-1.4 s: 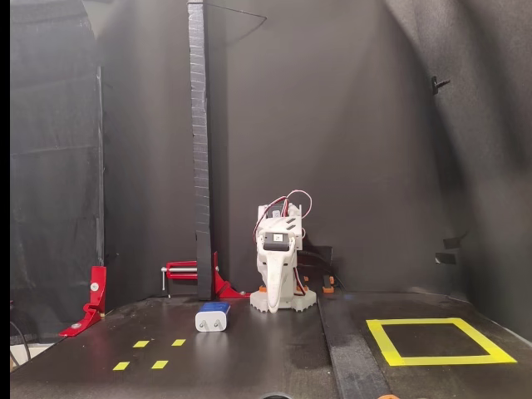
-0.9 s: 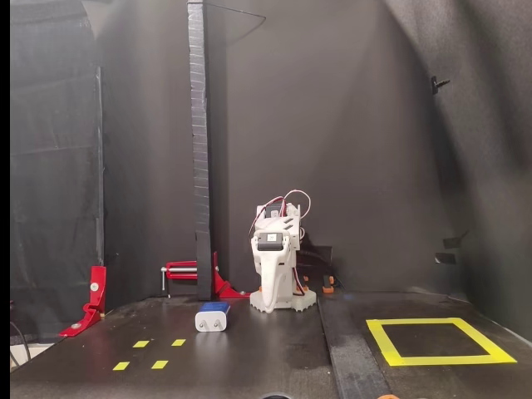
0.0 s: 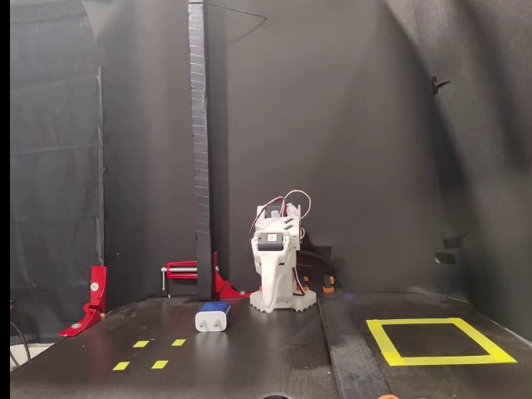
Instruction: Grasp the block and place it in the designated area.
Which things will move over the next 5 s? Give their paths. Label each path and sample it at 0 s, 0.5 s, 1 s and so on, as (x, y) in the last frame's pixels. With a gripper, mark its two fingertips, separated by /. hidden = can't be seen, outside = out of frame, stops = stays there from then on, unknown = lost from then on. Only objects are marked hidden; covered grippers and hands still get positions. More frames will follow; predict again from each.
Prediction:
gripper: (270, 315)/(270, 315) (270, 315)/(270, 315) (271, 315)/(271, 315) (270, 302)/(270, 302) (266, 241)/(266, 241) (266, 212)/(266, 212) (219, 226)/(219, 226) (167, 231)/(167, 231) (155, 229)/(155, 229) (157, 235)/(157, 235) (172, 247)/(172, 247)

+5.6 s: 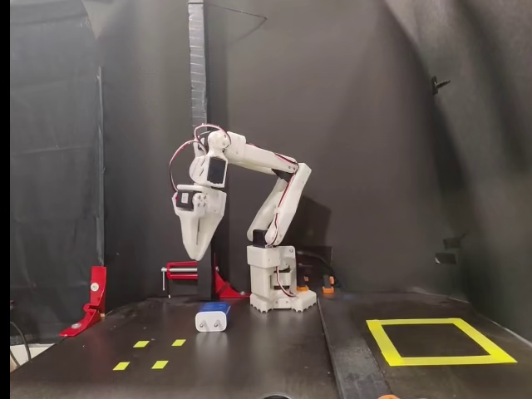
gripper: (194, 259)/(194, 259) (210, 258)/(210, 258) (209, 260)/(209, 260) (204, 267)/(204, 267) (202, 269)/(202, 269) (207, 268)/(207, 268) (200, 270)/(234, 272) (198, 267)/(247, 270) (193, 288)/(242, 292) (194, 305)/(242, 311) (195, 317)/(243, 324)

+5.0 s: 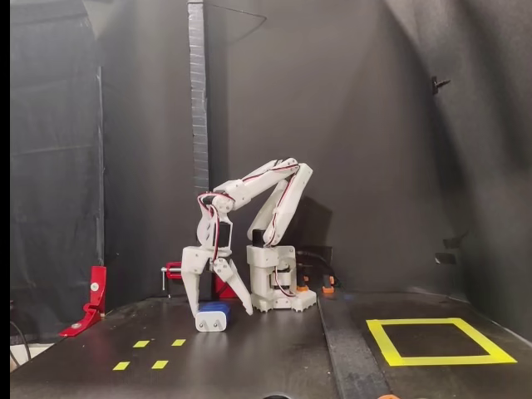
blue and white charger block: (213, 317) (213, 317) (212, 317) (211, 317) (209, 316) (211, 312) (213, 301) (216, 291) (208, 270) (211, 273) (240, 275)
gripper: (195, 317)/(243, 324) (194, 325)/(242, 332) (197, 326)/(244, 333) (199, 330)/(230, 334) (199, 330)/(228, 334) (204, 328)/(232, 332) (209, 321)/(237, 323) (201, 297)/(230, 298) (193, 278)/(223, 279) (196, 281)/(226, 282) (220, 285)/(253, 286)

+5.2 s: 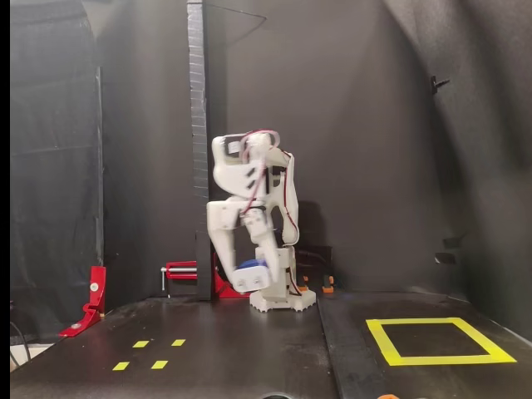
blue and white charger block: (251, 276) (310, 280) (363, 277) (391, 272) (397, 279) (408, 304) (416, 326) stops
gripper: (237, 286)/(270, 287) (292, 292)/(328, 293) (347, 289)/(383, 289) (375, 283)/(410, 282) (381, 291)/(416, 289) (394, 317)/(428, 317) (398, 338)/(433, 339) (399, 340)/(433, 341) (398, 338)/(454, 340) (398, 337)/(458, 339) (391, 300)/(451, 299)

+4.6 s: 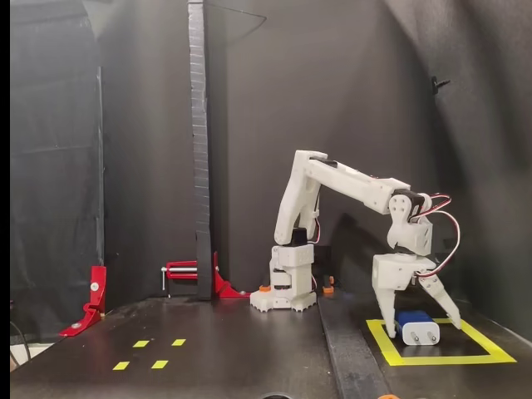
gripper: (395, 335)/(455, 338) (390, 292)/(451, 289) (386, 270)/(448, 263) (387, 273)/(392, 272) (388, 272)/(388, 272) (381, 274)/(381, 274) (313, 297)/(313, 297) (257, 299)/(257, 299) (256, 261)/(256, 261) (259, 230)/(259, 230) (262, 260)/(262, 260)

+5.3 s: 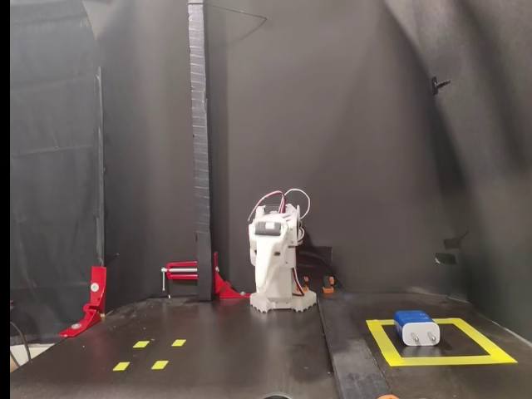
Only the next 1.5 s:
gripper: (263, 299)/(263, 299) (270, 315)/(270, 315) stops

